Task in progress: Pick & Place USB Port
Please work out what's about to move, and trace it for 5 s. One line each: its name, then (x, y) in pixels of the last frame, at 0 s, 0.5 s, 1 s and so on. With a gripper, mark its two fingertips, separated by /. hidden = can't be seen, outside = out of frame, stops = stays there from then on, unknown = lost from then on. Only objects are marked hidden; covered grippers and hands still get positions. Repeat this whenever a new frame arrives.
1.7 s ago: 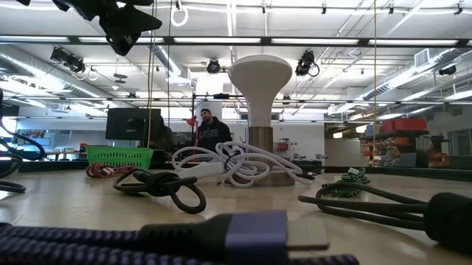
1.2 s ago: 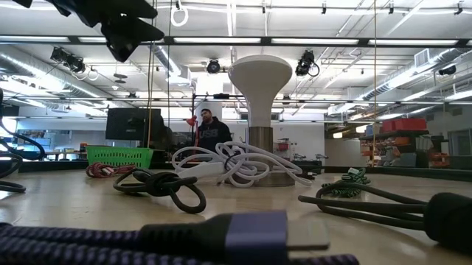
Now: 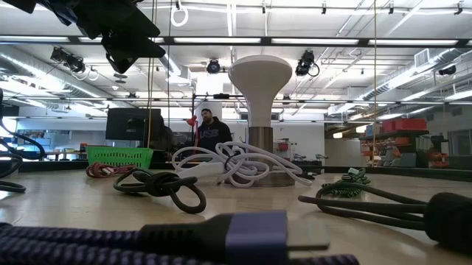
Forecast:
robot's left gripper: (164, 53)/(157, 34) (164, 52)/(157, 33) (163, 52)/(156, 33) (153, 44)/(143, 23) (147, 40)/(136, 17) (142, 35)/(129, 12) stops
robot's right gripper: outside outside outside outside outside outside outside outside outside (381, 70)/(386, 70) (326, 54)/(331, 53)

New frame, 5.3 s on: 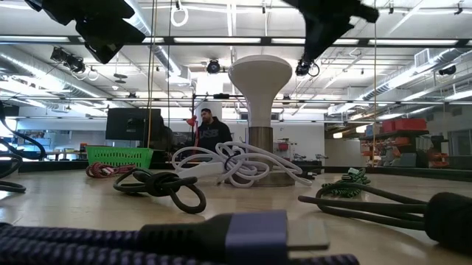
black bundled USB cable: (305, 170) (305, 170) (305, 170) (305, 170) (305, 170) (305, 170) (298, 80) hidden hidden hidden hidden
robot's left gripper: (142, 37)/(130, 14) (130, 42)/(113, 18) (127, 61)/(109, 44) (136, 62)/(120, 48) (136, 60)/(121, 46) (136, 61)/(121, 46) (147, 44)/(134, 26) outside outside outside outside
robot's right gripper: (308, 56)/(313, 56) (296, 104)/(302, 104) (289, 138)/(293, 139) (290, 154)/(301, 156) (280, 170)/(295, 172) (291, 173)/(292, 173) (276, 91)/(276, 91) outside outside outside outside

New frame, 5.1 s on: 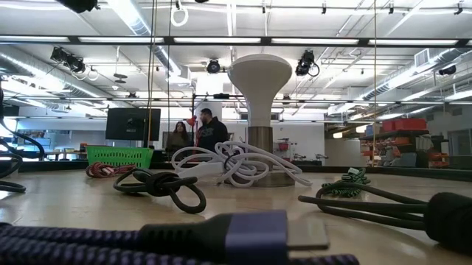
black bundled USB cable: hidden hidden hidden (187, 4) (176, 42) (136, 80) (118, 99) (119, 118) (121, 133) (122, 144) (122, 152)
robot's left gripper: outside outside outside outside (199, 21)/(199, 20) (141, 76)/(142, 76) (128, 96)/(129, 96) (131, 111)/(132, 112) (132, 130)/(132, 131) (129, 138)/(130, 140) (131, 135)/(135, 140)
robot's right gripper: outside outside outside outside (345, 10)/(344, 21) outside/(363, 8) (343, 23)/(339, 30) (338, 26)/(335, 32) stops

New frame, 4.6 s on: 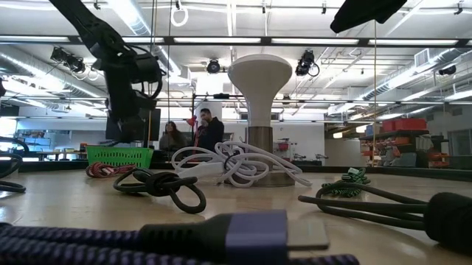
black bundled USB cable: (122, 146) (122, 153) (121, 159) stops
red braided USB cable: (111, 171) (111, 171) (111, 171) (111, 171) (111, 171) (117, 168) (124, 164) (173, 109) (215, 29) (219, 5) hidden
robot's left gripper: (129, 138)/(131, 141) (133, 130)/(137, 135) (126, 116)/(136, 112) (101, 141)/(114, 137) (107, 156)/(121, 152) (108, 173)/(122, 171) (116, 175)/(118, 175) (181, 114)/(182, 113) (219, 29)/(219, 28) outside outside
robot's right gripper: (338, 24)/(334, 31) (338, 24)/(334, 31) (338, 24)/(334, 30) (345, 37)/(340, 42) (343, 43)/(338, 47) (341, 39)/(336, 44) (342, 40)/(337, 45) (329, 38)/(326, 42) (290, 38)/(293, 40) outside outside

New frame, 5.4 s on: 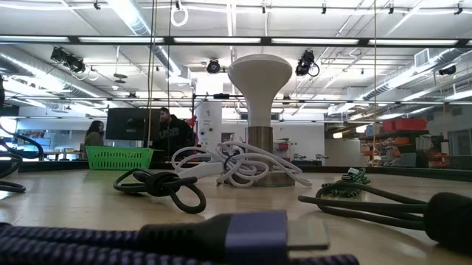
red braided USB cable: hidden hidden hidden (408, 3) (434, 6) hidden hidden hidden hidden hidden hidden
robot's left gripper: outside outside outside outside outside (198, 2)/outside stops

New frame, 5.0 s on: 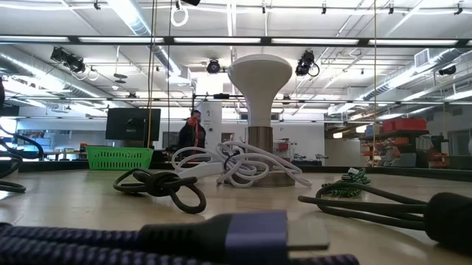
robot's right gripper: outside outside outside outside outside outside outside (449, 2)/(433, 31) outside/(343, 24) (332, 82)/(329, 84) (338, 106)/(330, 100)

